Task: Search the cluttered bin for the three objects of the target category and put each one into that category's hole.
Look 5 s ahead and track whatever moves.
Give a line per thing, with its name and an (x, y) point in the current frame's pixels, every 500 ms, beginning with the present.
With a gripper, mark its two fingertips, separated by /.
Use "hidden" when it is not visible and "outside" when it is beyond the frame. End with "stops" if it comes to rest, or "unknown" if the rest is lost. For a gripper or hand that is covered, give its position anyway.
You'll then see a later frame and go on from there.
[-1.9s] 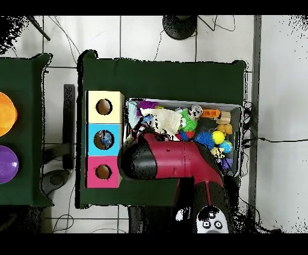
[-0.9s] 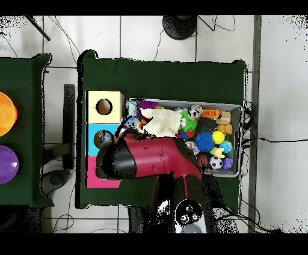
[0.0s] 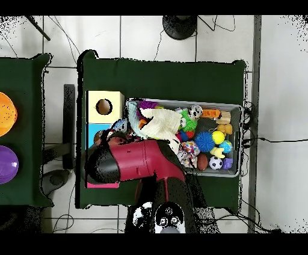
blue patterned rolled sock: (120, 127) (118, 129) (116, 131) (112, 133) (108, 135) (105, 136) (107, 137) (106, 137) (105, 138) stops
gripper: (129, 131)/(129, 131) (127, 133)/(127, 133) (125, 136)/(125, 136) (121, 138)/(121, 138) (116, 139)/(116, 139) (112, 140)/(112, 140) (115, 142)/(115, 142) (115, 140)/(115, 140) (111, 141)/(111, 141) (110, 143)/(110, 143) (104, 139)/(111, 143)

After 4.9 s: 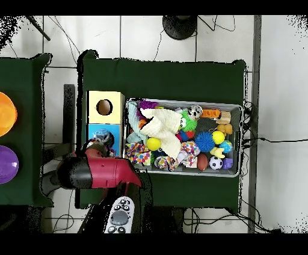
blue patterned rolled sock: (103, 137) (104, 138) (106, 138) (115, 135) (126, 133) (130, 134) stops
gripper: (104, 139)/(111, 142) (105, 139)/(114, 143) (109, 138)/(118, 143) (120, 137)/(129, 143) (133, 137)/(141, 143) (131, 135)/(137, 141) (122, 144)/(129, 150) (129, 148)/(137, 154) (136, 145)/(143, 151) (148, 141)/(155, 148) (161, 131)/(167, 138)

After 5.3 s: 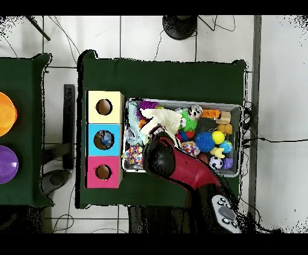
gripper: (162, 126)/(168, 133) (160, 121)/(166, 128) (153, 122)/(159, 129) (149, 126)/(155, 133) (141, 140)/(147, 145) (137, 142)/(142, 148) (139, 141)/(145, 147) (147, 141)/(154, 147) (154, 138)/(160, 144) (148, 138)/(154, 144) (138, 139)/(143, 144)

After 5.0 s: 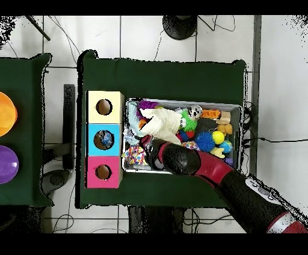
blue patterned rolled sock: (130, 136) (130, 135) (129, 131) (131, 124) (131, 120) stops
gripper: (138, 139)/(143, 144) (131, 138)/(137, 143) (131, 133)/(137, 137) (130, 126)/(137, 130) (135, 124)/(135, 124) (136, 126)/(136, 126) (141, 124)/(141, 124) (145, 117)/(147, 119) (149, 114)/(157, 119) (149, 111)/(155, 117) (138, 112)/(143, 118)

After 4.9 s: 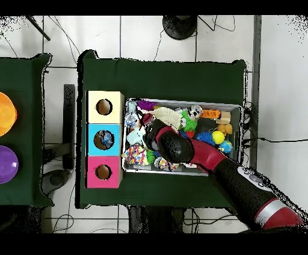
blue patterned rolled sock: (131, 119) (130, 121) (130, 124) (130, 127) (131, 135) (132, 138) stops
gripper: (140, 112)/(145, 118) (131, 109)/(136, 114) (121, 111)/(127, 117) (124, 113)/(131, 117) (133, 129)/(142, 131) (147, 128)/(156, 130) (154, 121)/(163, 125) (150, 117)/(158, 124) (159, 120)/(164, 128) (181, 112)/(183, 121) (187, 109)/(187, 119)

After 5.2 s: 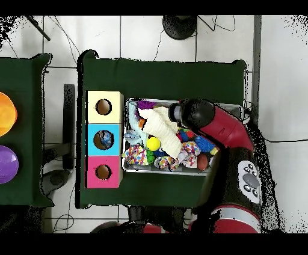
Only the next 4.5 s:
gripper: (185, 109)/(184, 119) (178, 108)/(177, 118) (183, 112)/(182, 121) (186, 112)/(185, 122) (184, 111)/(183, 121) (180, 113)/(178, 123) (167, 114)/(166, 124) (148, 118)/(148, 128) (142, 125)/(142, 135) (135, 132)/(134, 141)

